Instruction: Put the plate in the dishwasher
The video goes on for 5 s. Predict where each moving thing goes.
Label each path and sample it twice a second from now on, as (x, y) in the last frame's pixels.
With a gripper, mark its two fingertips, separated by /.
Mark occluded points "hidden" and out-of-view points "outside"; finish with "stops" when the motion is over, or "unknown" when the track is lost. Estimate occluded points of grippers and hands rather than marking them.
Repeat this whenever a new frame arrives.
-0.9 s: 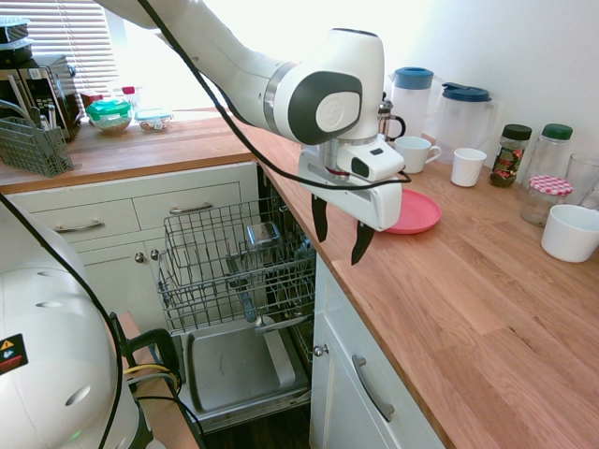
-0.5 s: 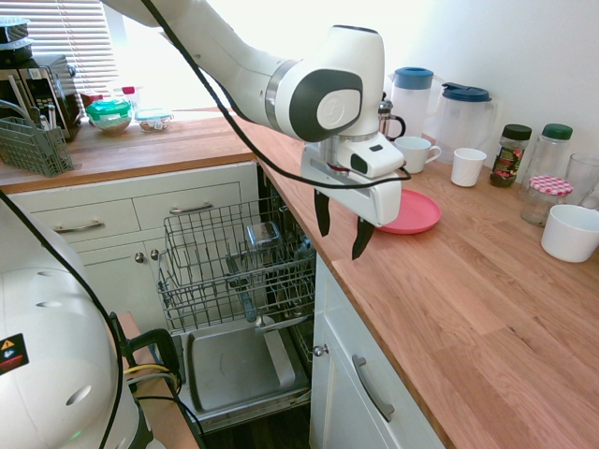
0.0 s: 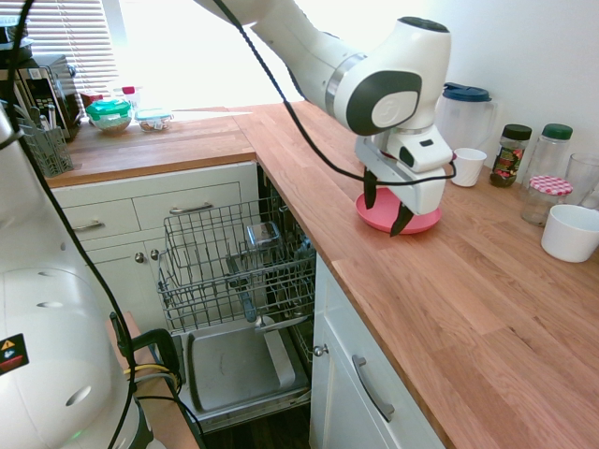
pink plastic plate: (398, 210) (398, 210) (398, 210) (398, 210) (396, 209) (391, 202) (323, 181) (239, 155) (217, 144) (212, 137) (206, 130)
gripper: (393, 234)/(370, 209) (409, 236)/(393, 206) (414, 237)/(400, 207) (415, 239)/(403, 212) (412, 237)/(404, 221) (412, 227)/(409, 220) (375, 160)/(375, 160) (263, 130)/(263, 130) (258, 94)/(258, 94) (235, 99)/(235, 99) (205, 93)/(205, 93)

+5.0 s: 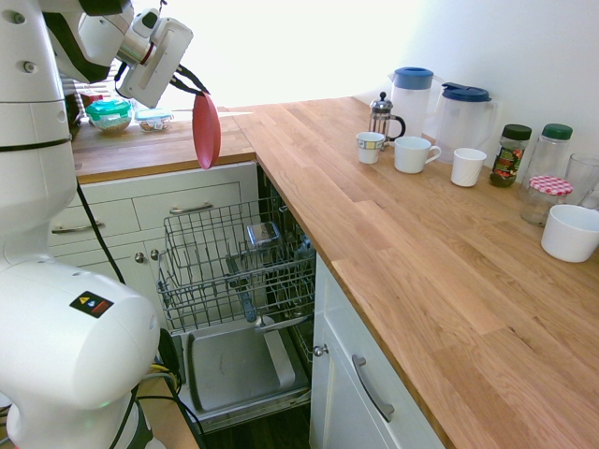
pink plastic plate: (206, 130) (209, 137) (213, 143) (213, 173) (211, 209) (211, 222) (214, 232) (209, 232) (204, 233) (205, 242) (202, 242)
gripper: (205, 93)/(205, 93) (201, 92)/(201, 92) (211, 101)/(211, 101) (212, 142)/(212, 142) (208, 178)/(208, 178) (211, 191)/(211, 191) (217, 203)/(217, 203) (207, 201)/(207, 201) (202, 206)/(202, 206) (205, 210)/(205, 210) (205, 212)/(203, 214)

